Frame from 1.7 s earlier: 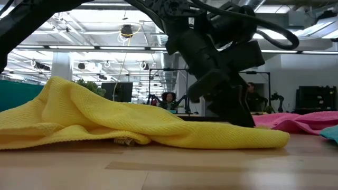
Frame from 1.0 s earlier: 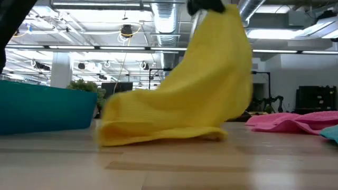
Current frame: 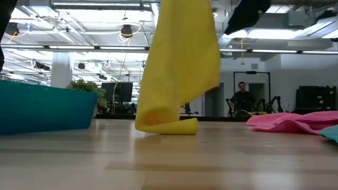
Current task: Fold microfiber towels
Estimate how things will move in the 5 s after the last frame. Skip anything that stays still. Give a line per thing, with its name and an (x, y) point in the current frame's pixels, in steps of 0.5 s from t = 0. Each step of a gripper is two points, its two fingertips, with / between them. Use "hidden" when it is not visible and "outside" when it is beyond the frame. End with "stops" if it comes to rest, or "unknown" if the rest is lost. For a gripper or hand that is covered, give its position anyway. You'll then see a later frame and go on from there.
yellow microfiber towel: (177, 64) (179, 66) (179, 68) (177, 68) (176, 69) (178, 69) (189, 65) (193, 68) (196, 63) (201, 76) (207, 94)
robot's left gripper: outside outside outside outside outside outside outside outside (175, 20)/(175, 20) (175, 34)/(175, 34) (169, 68)/(169, 68)
robot's right gripper: (229, 27)/(225, 36) (226, 39)/(220, 50) (217, 49)/(215, 58) (213, 67)/(212, 74) (209, 92)/(210, 96) (207, 86)/(209, 89) (212, 48)/(212, 48) (231, 24)/(231, 24) (229, 23)/(229, 23) (232, 35)/(232, 35) (251, 64)/(252, 65)

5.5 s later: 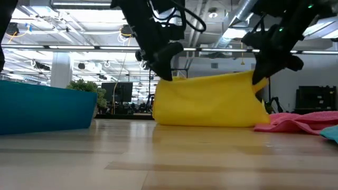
yellow microfiber towel: (209, 105) (208, 108) (219, 113) (231, 115) (243, 120) stops
robot's left gripper: (170, 83)/(170, 83) (166, 87)/(167, 88) (169, 87)/(170, 87) (193, 74)/(196, 73) (211, 57)/(215, 53) (232, 82)/(236, 79) (229, 104)/(231, 105) (228, 116)/(230, 116) (227, 120)/(228, 121) (228, 118)/(229, 119) (229, 113)/(229, 113)
robot's right gripper: (253, 84)/(254, 84) (246, 88)/(246, 88) (247, 89)/(248, 89) (274, 107)/(274, 107) (301, 136)/(300, 135) (298, 134)/(298, 134) (299, 134)/(299, 134) (296, 134)/(296, 133) (296, 133)/(295, 133) stops

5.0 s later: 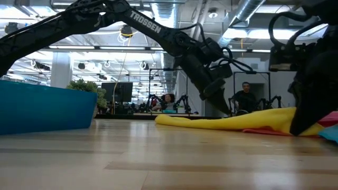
yellow microfiber towel: (241, 121) (240, 121) (240, 121) (239, 121) (234, 119) (227, 117) (220, 115) (214, 114) (207, 106) (178, 88) (155, 112)
robot's left gripper: (229, 113)/(229, 113) (223, 121)/(224, 122) (223, 122)/(223, 122) (218, 116)/(218, 116) (205, 99)/(205, 99) (190, 85)/(190, 85) (171, 76)/(171, 76) (166, 70)/(166, 70) (168, 59)/(168, 59) outside (127, 54)/(127, 54)
robot's right gripper: (293, 132)/(293, 132) (291, 131)/(291, 131) (291, 131)/(291, 131) (291, 131)/(291, 131) (290, 130)/(290, 130) (296, 128)/(293, 129) (326, 91)/(314, 106) outside/(321, 136) outside outside (282, 79)/(282, 88)

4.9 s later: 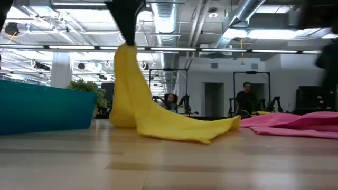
yellow microfiber towel: (154, 112) (158, 114) (161, 116) (165, 119) (169, 121) (172, 122) (173, 122) (175, 121) (183, 114) (188, 108) (189, 107)
robot's left gripper: (130, 46)/(130, 46) (129, 70)/(129, 70) (133, 87)/(133, 87) (148, 86)/(148, 86) (142, 110)/(142, 110) (155, 105)/(155, 105) (159, 105)/(159, 105) (161, 104)/(161, 104) (164, 88)/(164, 88) (148, 71)/(148, 71) (136, 72)/(136, 72)
robot's right gripper: (322, 81)/(314, 91) (200, 75)/(205, 81) (160, 111)/(164, 113) (169, 120)/(172, 121) (185, 94)/(188, 95) (218, 74)/(218, 78) (221, 113)/(217, 116) (226, 144)/(226, 142) (241, 107)/(241, 108) (239, 80)/(239, 80) (243, 80)/(243, 80)

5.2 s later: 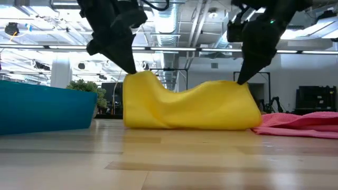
yellow microfiber towel: (189, 107) (189, 109) (187, 114) (186, 116) (185, 118) (185, 120) stops
robot's left gripper: (134, 74)/(134, 74) (137, 80)/(137, 80) (136, 94)/(136, 94) (136, 94)/(136, 94) (135, 100)/(135, 100) (137, 101)/(138, 101) (142, 87)/(149, 88) (142, 62)/(143, 56) (135, 91)/(134, 91) (135, 112)/(135, 115) (134, 111)/(134, 115)
robot's right gripper: (240, 84)/(240, 84) (235, 91)/(236, 91) (230, 102)/(230, 102) (226, 107)/(226, 107) (225, 110)/(225, 110) (224, 110)/(226, 110) (220, 90)/(223, 92) (246, 65)/(241, 70) (251, 84)/(244, 88) (249, 104)/(241, 105) (248, 107)/(240, 107)

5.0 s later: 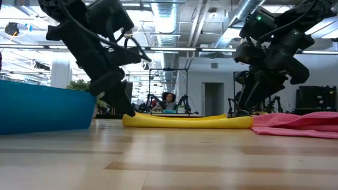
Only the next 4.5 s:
yellow microfiber towel: (187, 121) (187, 122) (187, 122) (188, 121) (189, 117) (189, 115) (187, 115) (184, 115) stops
robot's left gripper: (134, 111)/(134, 115) (132, 117)/(131, 121) (127, 128)/(127, 131) (126, 130)/(126, 130) (135, 116)/(135, 116) (139, 106)/(139, 106) (139, 103)/(139, 103) (138, 105)/(138, 105) (140, 104)/(140, 104) (141, 103)/(141, 103)
robot's right gripper: (248, 107)/(240, 107) (249, 131)/(241, 129) (247, 125)/(241, 124) (249, 126)/(245, 126) (245, 110)/(245, 110) (239, 101)/(239, 101) (226, 90)/(226, 90) (224, 105)/(224, 105) (221, 100)/(221, 100) (221, 110)/(221, 110)

